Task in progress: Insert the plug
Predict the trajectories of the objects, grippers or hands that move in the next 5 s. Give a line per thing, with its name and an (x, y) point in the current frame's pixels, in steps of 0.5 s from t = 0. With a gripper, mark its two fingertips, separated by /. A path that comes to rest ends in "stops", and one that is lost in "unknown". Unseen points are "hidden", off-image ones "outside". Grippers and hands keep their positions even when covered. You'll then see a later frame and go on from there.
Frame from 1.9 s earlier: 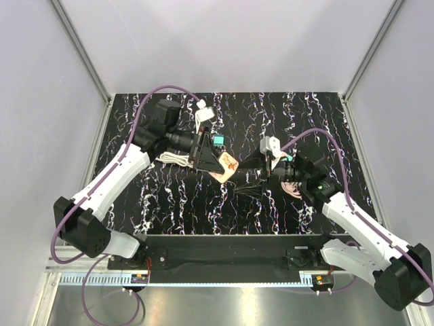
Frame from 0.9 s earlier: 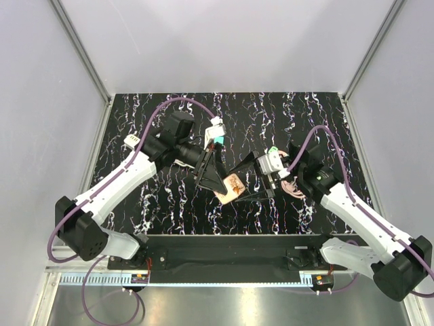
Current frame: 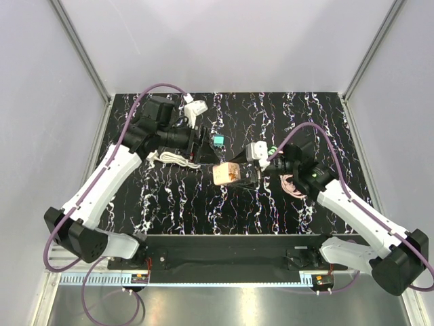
pink cube adapter: (226, 173) (224, 170) (223, 170) (221, 168) (220, 163) (222, 158) (222, 157) (222, 163) (223, 176) (224, 184) (225, 186)
robot's left gripper: (209, 154)/(220, 161) (210, 160)/(224, 165) (218, 165)/(229, 167) (216, 164)/(226, 165) (218, 158)/(223, 159) (221, 152)/(222, 153) (222, 151)/(222, 152) (221, 151)/(222, 153) (204, 158)/(215, 171) (213, 171)/(219, 192) (224, 176)/(227, 193)
robot's right gripper: (228, 182)/(227, 164) (224, 177)/(225, 160) (223, 176)/(225, 161) (223, 178)/(226, 159) (220, 178)/(223, 154) (217, 174)/(218, 150) (217, 171)/(218, 145) (218, 170)/(218, 151) (223, 189)/(223, 174) (224, 196)/(222, 183) (225, 199)/(223, 185)

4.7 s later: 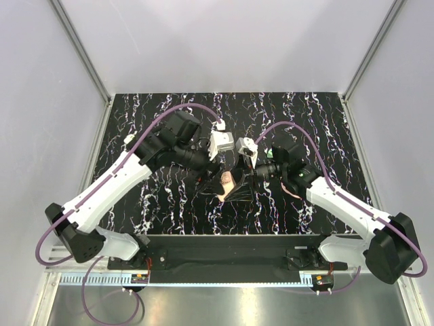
pink cube adapter: (224, 185) (226, 187) (228, 181) (180, 142) (148, 131) (139, 136) (138, 140) stops
robot's left gripper: (220, 173)/(225, 192) (227, 181)/(228, 193) (224, 173)/(228, 186) (169, 134)/(181, 142) (139, 124)/(151, 132) (130, 132)/(141, 139) (128, 133)/(139, 140) stops
robot's right gripper: (225, 198)/(222, 185) (226, 199)/(223, 186) (226, 197)/(226, 176) (244, 197)/(249, 170) (248, 197)/(257, 176) (245, 198)/(254, 179) stops

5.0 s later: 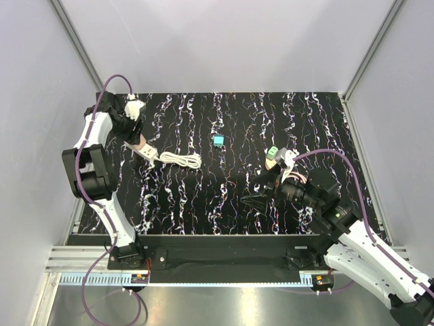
robot's left gripper: (128, 137)/(138, 142) (127, 139)/(137, 144) (127, 140)/(137, 146) (128, 141)/(138, 146) (130, 141)/(140, 147) (130, 141)/(140, 147) (129, 141)/(141, 147) (125, 142)/(143, 148) (103, 112)/(127, 113) (128, 130)/(128, 130) (131, 139)/(131, 139)

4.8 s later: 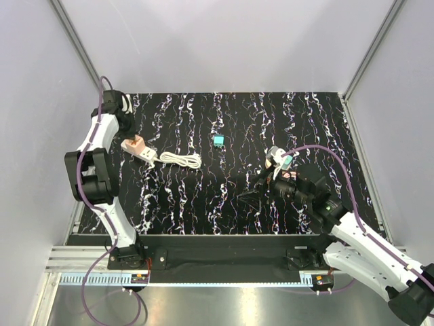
teal plug: (218, 141) (218, 141) (218, 141) (219, 141) (219, 141) (219, 142) (220, 141) (218, 142) (218, 148) (209, 154) (210, 151)
robot's left gripper: (133, 138)/(133, 138) (130, 139)/(130, 139) (160, 123)/(160, 123) (163, 142)/(185, 149) (171, 145)/(188, 154) (167, 147)/(184, 153) (166, 149)/(184, 154) (164, 153)/(183, 156) (163, 156)/(180, 156) (185, 160)/(197, 160) (200, 160)/(215, 162)
robot's right gripper: (239, 195)/(251, 179) (240, 187)/(255, 175) (236, 155)/(257, 149) (216, 148)/(232, 136) (215, 143)/(227, 137) (213, 139)/(226, 138) (214, 135)/(227, 135) (214, 139)/(222, 137) (215, 144)/(222, 145) (203, 139)/(207, 144) (208, 143)/(209, 151)

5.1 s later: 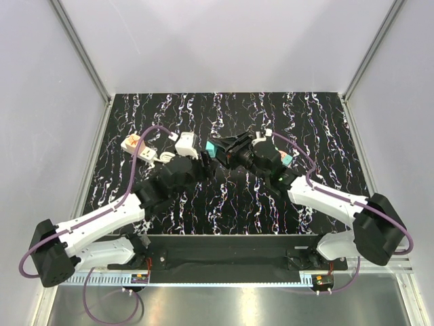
teal plug: (212, 149) (215, 151) (214, 151) (210, 151) (203, 149) (191, 149) (165, 143) (146, 143) (142, 146) stops
robot's left gripper: (201, 160)/(216, 162) (205, 158)/(221, 160) (203, 156)/(218, 158) (208, 154)/(216, 155) (199, 149)/(205, 149) (194, 153)/(198, 153) (161, 146)/(167, 143) (143, 146)/(148, 142) (140, 150)/(144, 145) (140, 150)/(144, 145) (142, 153)/(146, 148)
robot's right gripper: (210, 141)/(211, 148) (215, 144)/(215, 152) (213, 146)/(213, 154) (211, 148)/(211, 155) (219, 148)/(222, 164) (248, 158)/(253, 170) (257, 160)/(264, 170) (262, 162)/(269, 172) stops

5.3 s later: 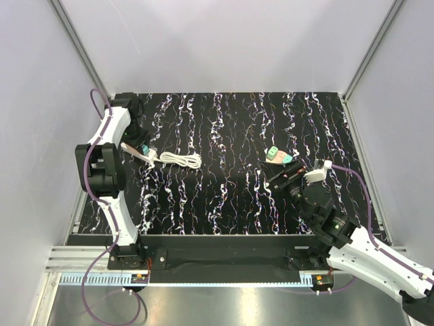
robot's left gripper: (142, 153)/(146, 149) (144, 154)/(147, 150) (144, 156)/(147, 151) (144, 156)/(147, 152) (144, 157)/(147, 152) (140, 161)/(148, 151) (137, 161)/(147, 149) (133, 155)/(141, 146) (139, 152)/(139, 152) (139, 148)/(139, 148) (142, 145)/(142, 145)

